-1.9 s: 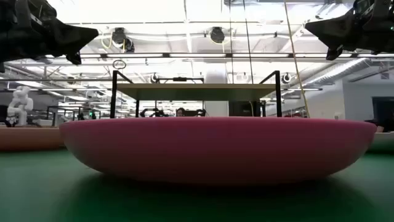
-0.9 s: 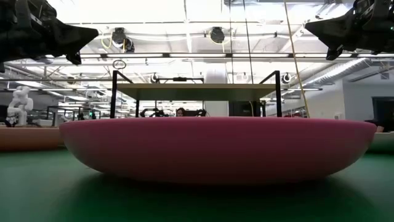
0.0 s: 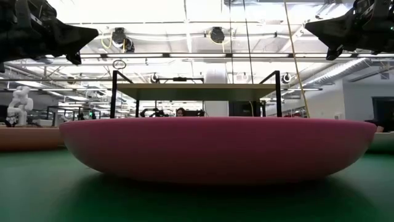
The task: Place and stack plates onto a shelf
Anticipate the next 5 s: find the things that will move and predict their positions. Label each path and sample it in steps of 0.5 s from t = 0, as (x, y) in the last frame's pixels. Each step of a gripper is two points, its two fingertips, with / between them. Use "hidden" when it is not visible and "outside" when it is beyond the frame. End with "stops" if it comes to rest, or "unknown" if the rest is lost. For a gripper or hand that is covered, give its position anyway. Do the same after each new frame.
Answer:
robot's right gripper: (304, 36)/(304, 36) (304, 36)/(304, 36) (306, 31)/(306, 31) (302, 32)/(302, 32) (294, 32)/(294, 32) (291, 44)/(291, 44) (301, 78)/(302, 78) (301, 100)/(303, 98) (310, 116)/(313, 114) (315, 132)/(317, 129) (314, 137)/(316, 135)

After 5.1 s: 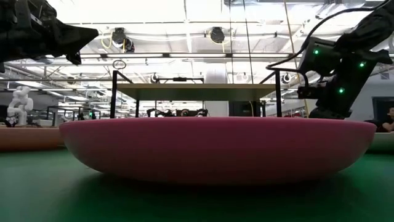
tan plate: hidden hidden (311, 89) (285, 84) (259, 80) (233, 75) (233, 75) (233, 79) stops
robot's right gripper: (315, 138)/(317, 136) (310, 129)/(310, 129) (288, 79)/(288, 79) (240, 43)/(240, 43) (221, 64)/(221, 64) (221, 66)/(221, 66) (221, 66)/(221, 66) (222, 67)/(222, 67) (224, 39)/(224, 39) outside outside

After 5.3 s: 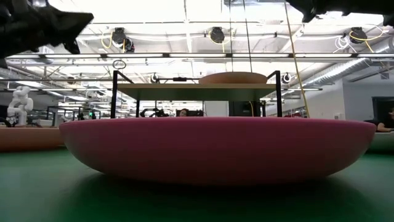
robot's left gripper: (91, 13)/(91, 13) (103, 9)/(103, 9) (120, 16)/(120, 15) (123, 41)/(124, 41) (118, 28)/(118, 28) (87, 45)/(87, 44) (49, 88)/(49, 88) (39, 116)/(39, 116) (40, 118)/(36, 118) (36, 132)/(33, 134) (28, 143)/(24, 147)

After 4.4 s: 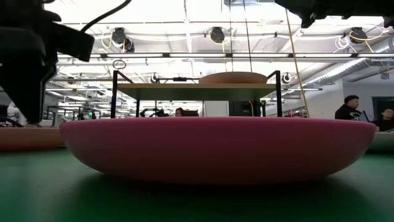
salmon plate: (32, 139) (33, 139) (33, 139) (82, 87) (136, 44) (200, 36) (222, 40) (226, 49) (229, 59) (231, 65) (231, 66)
robot's left gripper: (38, 126)/(35, 127) (29, 144)/(25, 147) (26, 144)/(25, 144) (48, 85)/(47, 85) (124, 37)/(124, 37) (195, 41)/(195, 42) (219, 40)/(219, 40) (225, 53)/(224, 54) (222, 55)/(222, 57) stops

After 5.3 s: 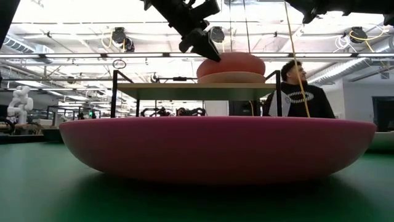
salmon plate: (231, 67) (230, 75) stops
robot's left gripper: (220, 58)/(219, 60) (215, 53)/(215, 58) (196, 4)/(197, 4) outside outside (144, 11)/(148, 5) (146, 15)/(150, 10) stops
robot's right gripper: outside outside outside (276, 0)/(276, 1) (269, 17)/(269, 17) (260, 37)/(260, 37) (246, 45)/(246, 44) (257, 67)/(249, 66) (248, 117)/(237, 109) (240, 140)/(231, 130) (233, 137)/(232, 135)

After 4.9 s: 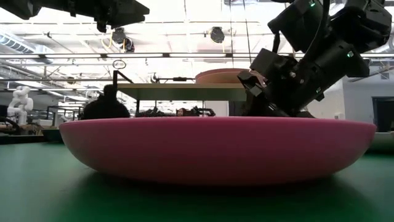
dark green plate: hidden (205, 57) (214, 24) (202, 9) (169, 26) (163, 54) (166, 62) (165, 66) (163, 70) (163, 71) (163, 77)
robot's left gripper: (146, 16)/(150, 10) (146, 16)/(150, 10) (146, 17)/(150, 11) (137, 10)/(143, 4) outside (119, 1)/outside stops
robot's right gripper: (235, 141)/(231, 136) (227, 101)/(227, 100) outside outside (171, 27)/(171, 27) (163, 62)/(163, 62) (165, 64)/(165, 64) (163, 61)/(163, 61) (163, 62)/(163, 61) (162, 58)/(164, 56) (165, 66)/(165, 65)

